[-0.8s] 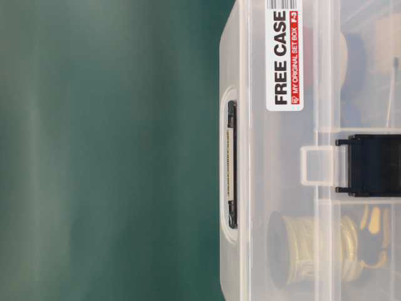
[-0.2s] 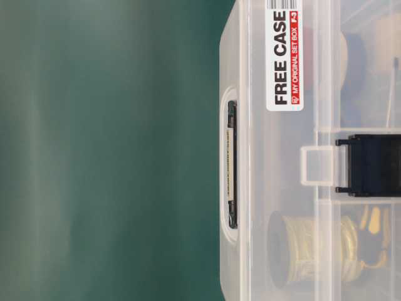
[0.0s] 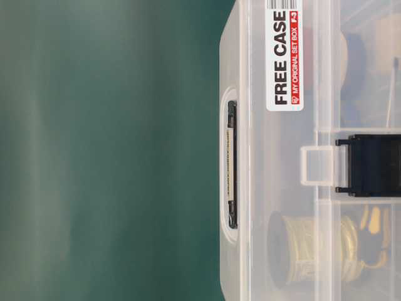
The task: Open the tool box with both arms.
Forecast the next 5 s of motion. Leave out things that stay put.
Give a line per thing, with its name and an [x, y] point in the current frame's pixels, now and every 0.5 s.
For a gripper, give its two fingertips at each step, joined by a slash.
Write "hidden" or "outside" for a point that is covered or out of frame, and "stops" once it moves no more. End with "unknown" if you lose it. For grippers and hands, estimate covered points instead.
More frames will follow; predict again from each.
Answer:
translucent plastic toolbox lid: [272, 157] [272, 157] [272, 156] [268, 156] [249, 156] [222, 156] [206, 158] [194, 160] [197, 163] [202, 163] [205, 162]
left gripper: outside outside outside outside outside outside outside [167, 14]/[157, 17] [167, 32]/[160, 31] [175, 41]/[168, 41] [176, 31]/[170, 32]
right gripper: outside outside outside outside outside outside outside outside [192, 293]/[183, 294] [197, 287]/[187, 287] [194, 287]/[185, 287]

